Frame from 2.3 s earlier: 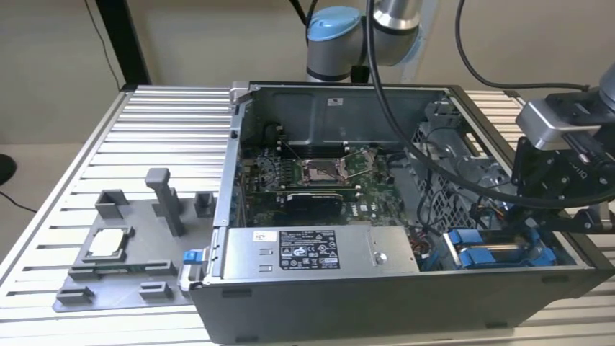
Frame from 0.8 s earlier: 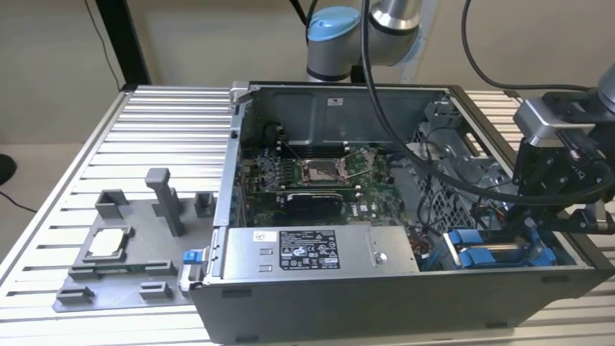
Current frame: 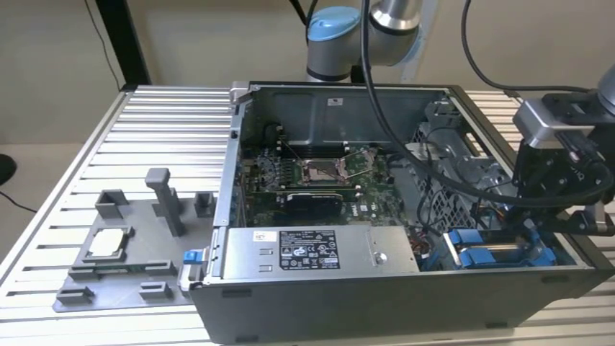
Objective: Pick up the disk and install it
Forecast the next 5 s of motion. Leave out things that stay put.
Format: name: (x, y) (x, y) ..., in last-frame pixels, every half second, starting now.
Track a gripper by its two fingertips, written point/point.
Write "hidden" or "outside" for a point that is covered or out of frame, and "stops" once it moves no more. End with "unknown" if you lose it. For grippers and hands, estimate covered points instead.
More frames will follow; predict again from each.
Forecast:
gripper: (518, 221)/(518, 221) (518, 222)/(518, 222) (518, 222)/(518, 222) (517, 223)/(517, 223) (516, 223)/(516, 223) (515, 224)/(515, 224) (514, 226)/(514, 226) (514, 226)/(514, 226) (505, 193)/(537, 252) (512, 184)/(546, 243) (519, 175)/(555, 235)

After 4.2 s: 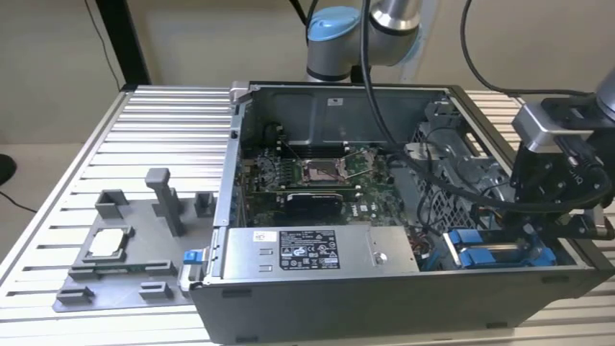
gripper: (507, 191)/(539, 250) (516, 179)/(551, 239) (519, 175)/(555, 235) (520, 175)/(555, 235) (520, 175)/(556, 235) (520, 175)/(556, 235) (521, 175)/(556, 235) (521, 175)/(557, 235) (522, 175)/(558, 234) (529, 174)/(566, 233) (529, 174)/(569, 233)

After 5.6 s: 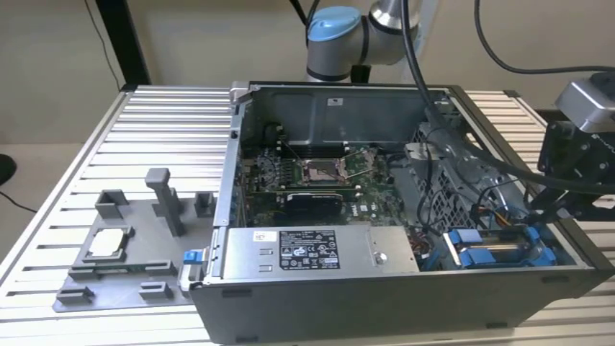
gripper: (532, 175)/(574, 234) (535, 175)/(578, 233) (532, 175)/(574, 233) (529, 176)/(570, 234) (525, 173)/(564, 231) (524, 174)/(562, 231) (523, 174)/(562, 232) (534, 207)/(534, 207) (530, 207)/(530, 207) (520, 206)/(520, 206) (509, 205)/(509, 205)

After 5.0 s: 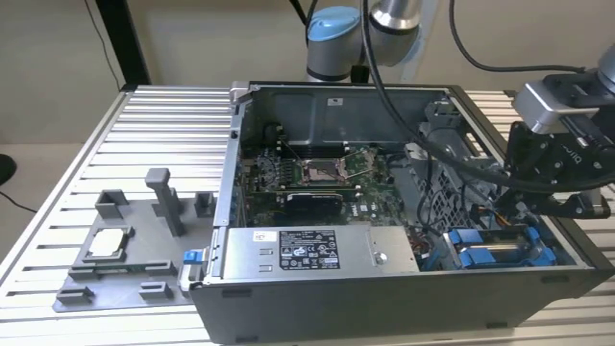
gripper: (509, 205)/(509, 205) (498, 205)/(498, 205) (492, 206)/(492, 206) (489, 207)/(489, 207) (492, 210)/(492, 210) (496, 215)/(496, 215) stops

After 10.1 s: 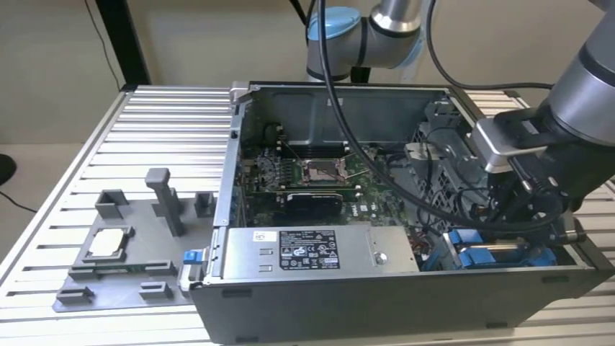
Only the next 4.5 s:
gripper: (499, 223)/(499, 223) (498, 225)/(498, 225) (496, 227)/(496, 227) (496, 227)/(496, 227) (486, 192)/(521, 252) (494, 179)/(531, 241) (501, 166)/(541, 228) stops

